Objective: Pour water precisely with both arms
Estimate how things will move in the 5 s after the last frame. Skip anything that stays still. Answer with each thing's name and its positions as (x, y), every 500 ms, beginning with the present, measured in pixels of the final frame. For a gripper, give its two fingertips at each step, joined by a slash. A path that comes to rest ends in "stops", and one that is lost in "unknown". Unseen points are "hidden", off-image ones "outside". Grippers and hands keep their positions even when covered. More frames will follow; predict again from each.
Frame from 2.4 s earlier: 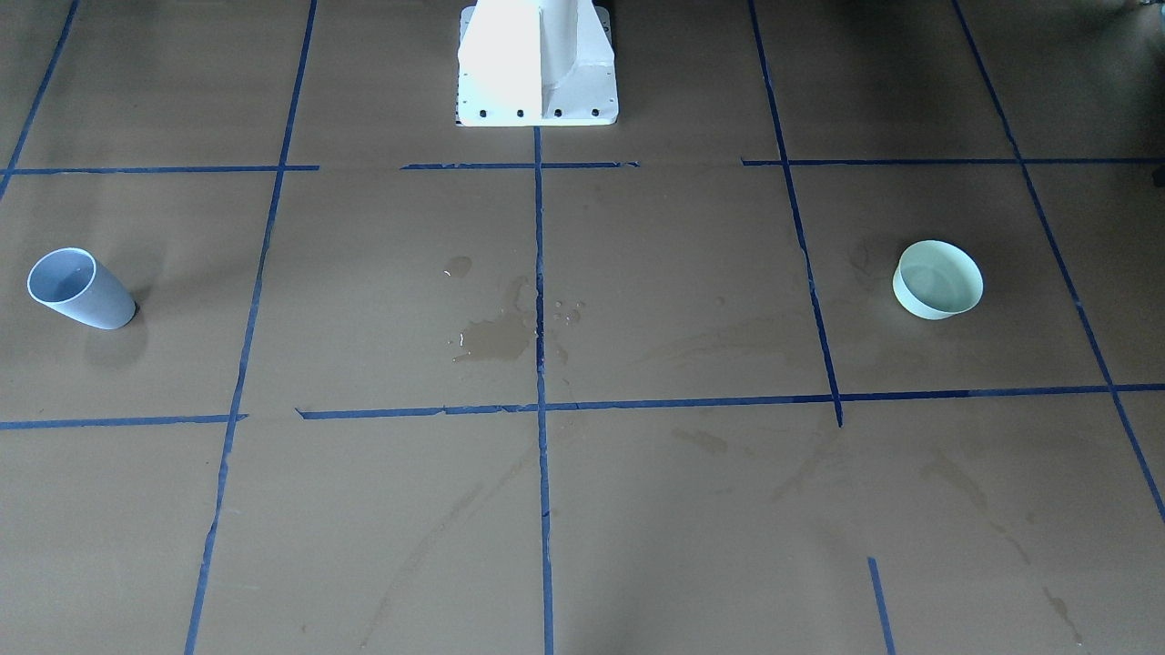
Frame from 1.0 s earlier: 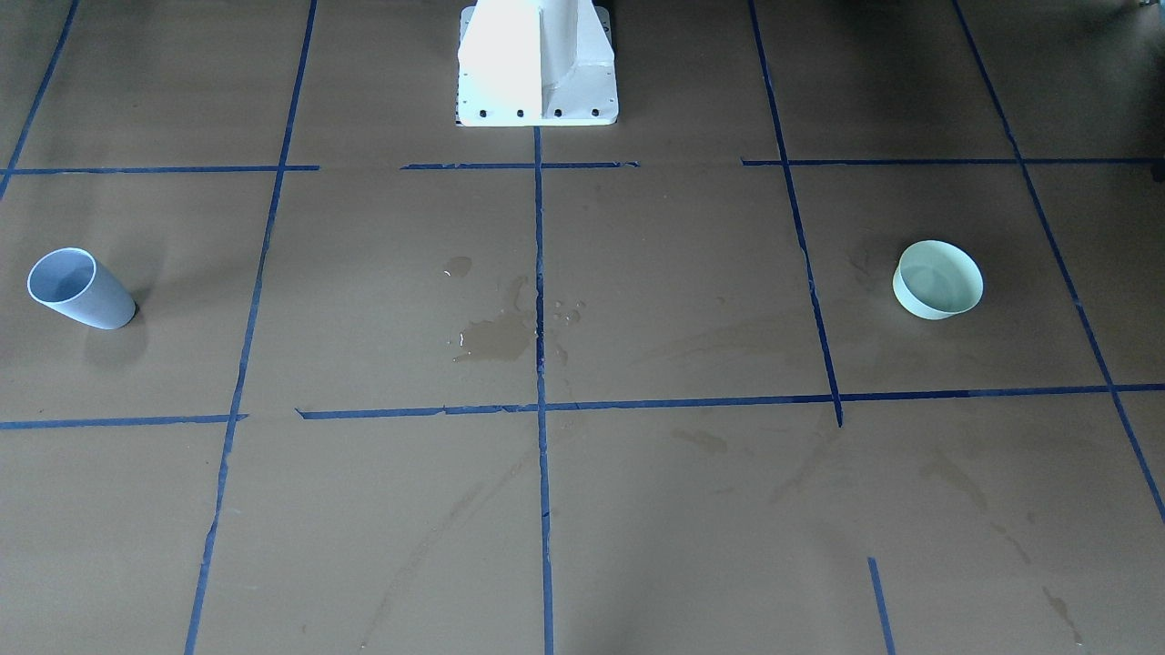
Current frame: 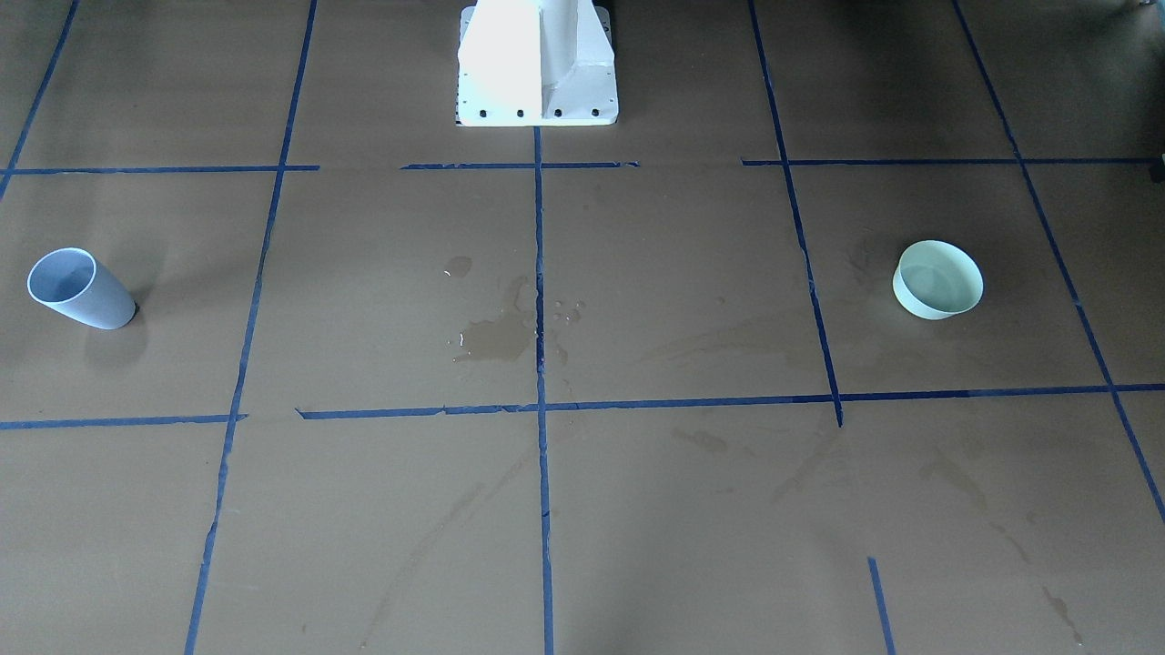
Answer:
pale green bowl: (937, 280) (937, 280) (937, 280) (937, 280) (937, 280) (930, 277) (905, 275) (810, 274) (715, 273) (626, 273) (580, 277)
robot's left gripper: outside/(1152, 176) (1137, 216)/(1075, 213) (1058, 244)/(1001, 238) (1025, 256)/(972, 256) (995, 271)/(944, 273) (978, 273)/(941, 274) (949, 276)/(948, 276) (878, 294)/(877, 294) (737, 282)/(735, 282) (645, 271)/(643, 271) (594, 273)/(593, 273)

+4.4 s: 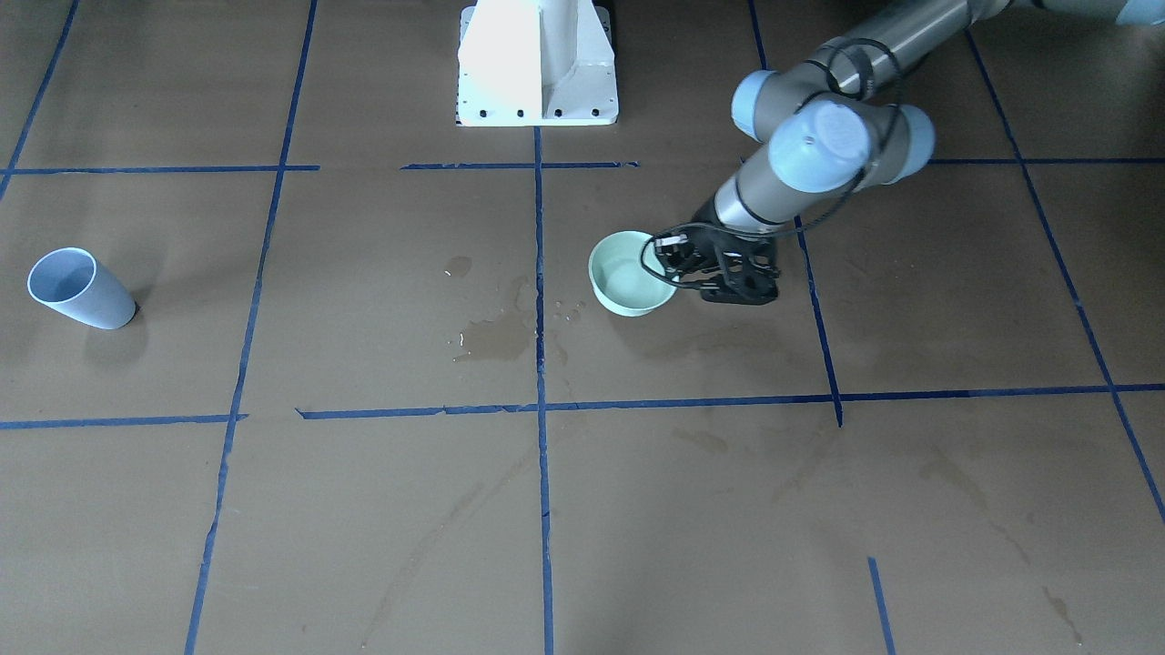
pale green bowl: (632, 273) (585, 276) (539, 280) stops
robot's left gripper: (654, 273)/(652, 273) (598, 271)/(596, 271) (577, 283)/(575, 283) (577, 283)/(572, 282) (591, 278)/(551, 271) (615, 257)/(568, 247) (644, 248)/(596, 239) (659, 245)/(609, 237) (664, 245)/(613, 237) (678, 249)/(619, 241) (682, 251)/(623, 243)
robot's right gripper: outside outside outside outside outside outside (14, 184)/outside (55, 210)/outside (104, 215)/(36, 232) (119, 225)/(51, 236) (122, 233)/(52, 241)

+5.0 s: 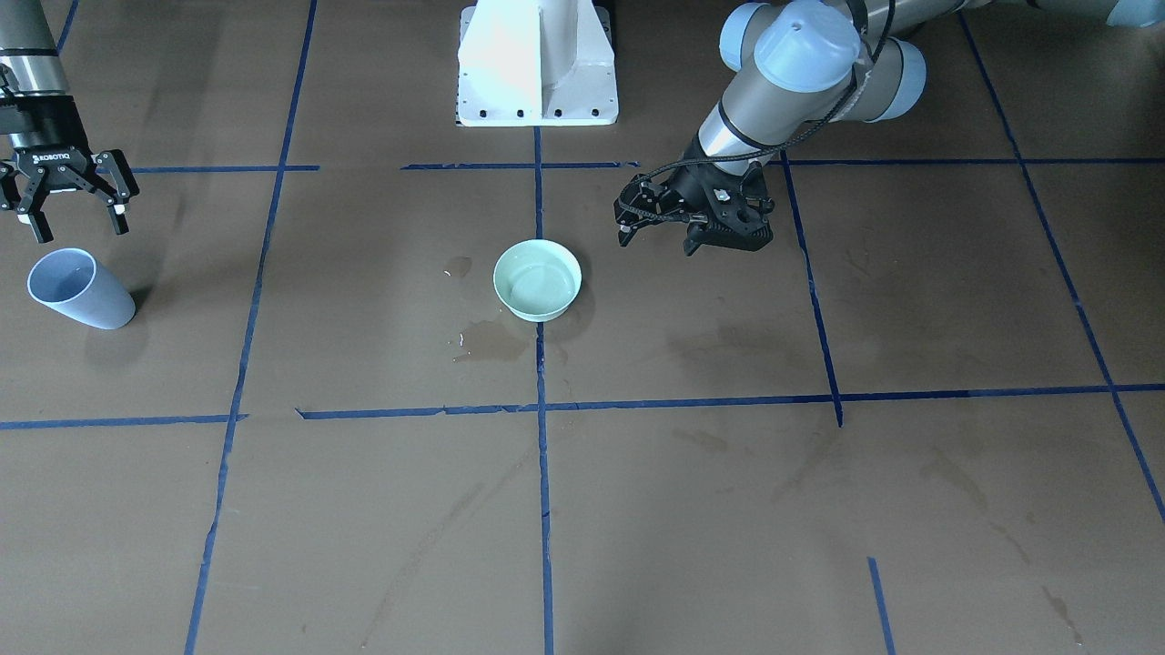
robot's left gripper: (682, 251)/(622, 242) (685, 252)/(624, 243) (687, 252)/(626, 243) (690, 252)/(629, 243) (696, 249)/(635, 240) (700, 248)/(638, 239) stops
robot's right gripper: (123, 232)/(52, 240) (114, 237)/(42, 243) (110, 239)/(34, 243) (114, 250)/(40, 253) (125, 263)/(55, 266) (129, 270)/(60, 273) (139, 275)/(70, 278) (139, 276)/(70, 279) (131, 280)/(61, 282) (127, 290)/(58, 291) (132, 296)/(63, 297)

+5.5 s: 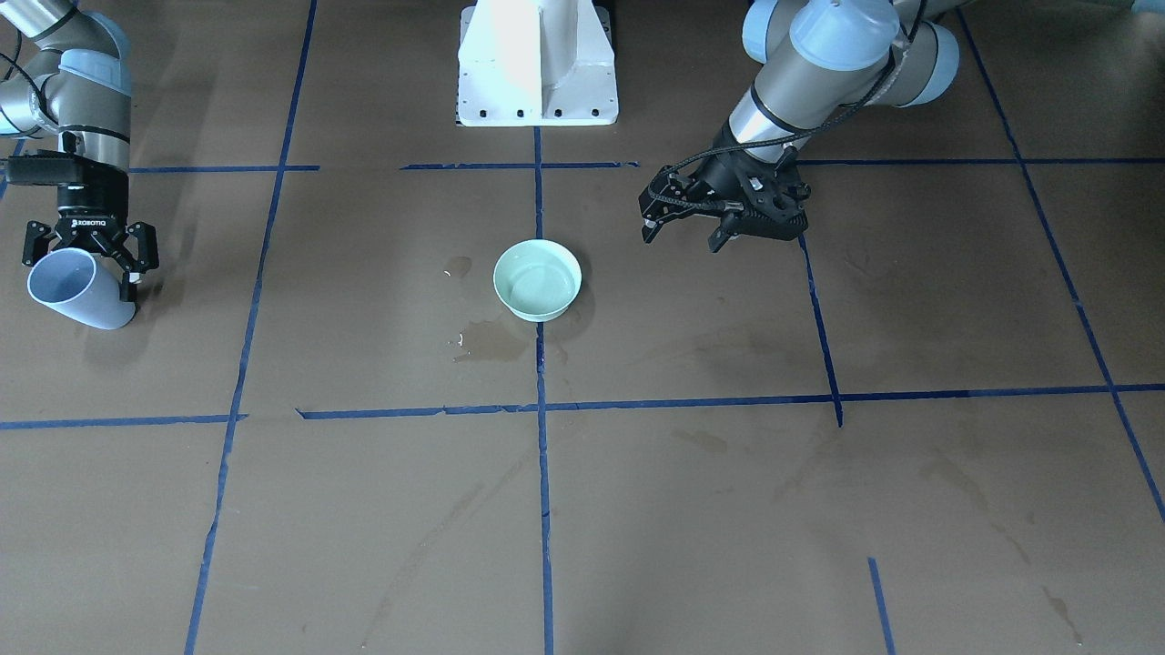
light blue cup: (82, 289) (86, 291) (111, 289) (147, 285) (184, 282) (244, 274) (321, 264) (381, 253) (426, 244) (452, 240) (456, 243)
robot's left gripper: (707, 248)/(646, 240) (711, 247)/(650, 239) (711, 247)/(650, 239) (711, 247)/(650, 239) (712, 248)/(652, 240) (715, 250)/(654, 242) (718, 252)/(657, 244) (723, 252)/(663, 245) (728, 252)/(667, 246) stops
robot's right gripper: (129, 300)/(59, 301) (137, 304)/(67, 305) (129, 305)/(63, 306) (129, 303)/(66, 304) (191, 294)/(126, 299) (294, 288)/(231, 296) (377, 273)/(318, 282) (422, 258)/(365, 265) (466, 252)/(412, 254) (482, 255)/(432, 254) (485, 259)/(438, 255)

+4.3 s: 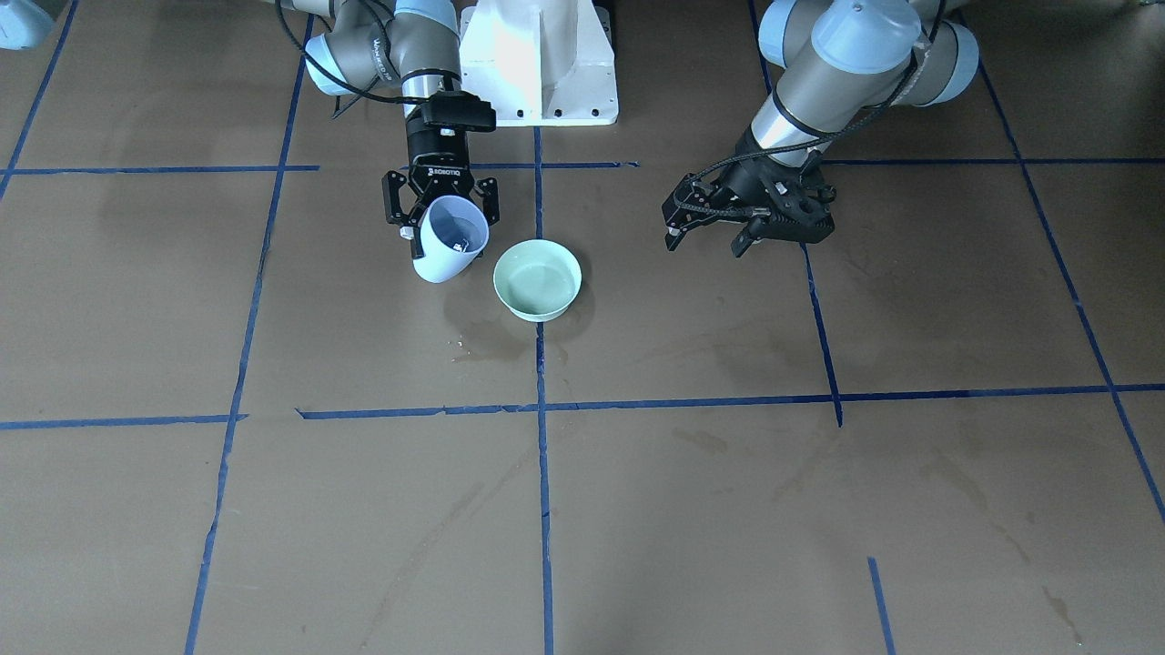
light blue cup: (450, 238) (454, 242) (459, 245) (462, 248) (460, 249) (459, 251) (460, 248) (461, 246) (462, 243) (461, 236) (391, 240)
robot's right gripper: (477, 254)/(424, 254) (483, 258)/(434, 256) (487, 260)/(442, 256) (482, 264)/(443, 258) (478, 266)/(445, 258) (475, 267)/(444, 259) (470, 268)/(440, 260) (472, 267)/(440, 258) (483, 259)/(438, 252) (478, 251)/(420, 252) (398, 256)/(339, 265)

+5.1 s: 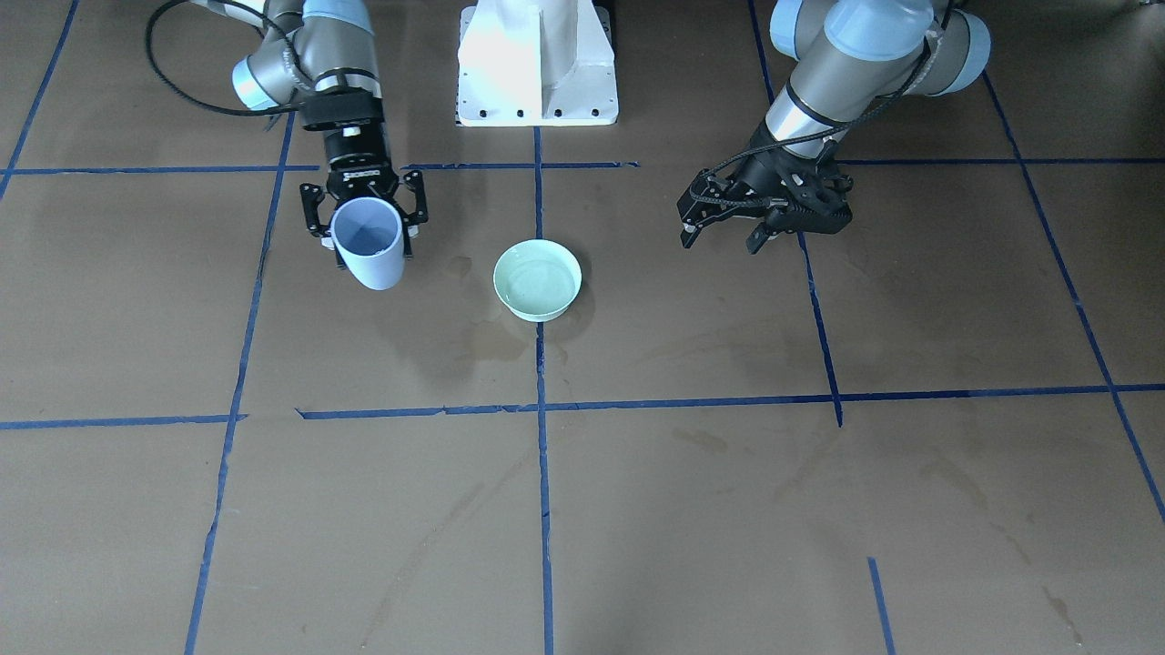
light blue cup: (370, 242) (221, 252) (73, 262) (64, 275) (62, 288) (58, 300) (50, 305) stops
robot's right gripper: (375, 258)/(315, 269) (231, 271)/(170, 279) (116, 277)/(55, 281) (98, 300)/(38, 301) (103, 314)/(43, 313) (99, 317)/(40, 316) (89, 324)/(29, 322) (89, 327)/(29, 325) (90, 328)/(31, 326) (92, 323)/(20, 320) (80, 315)/(7, 313)

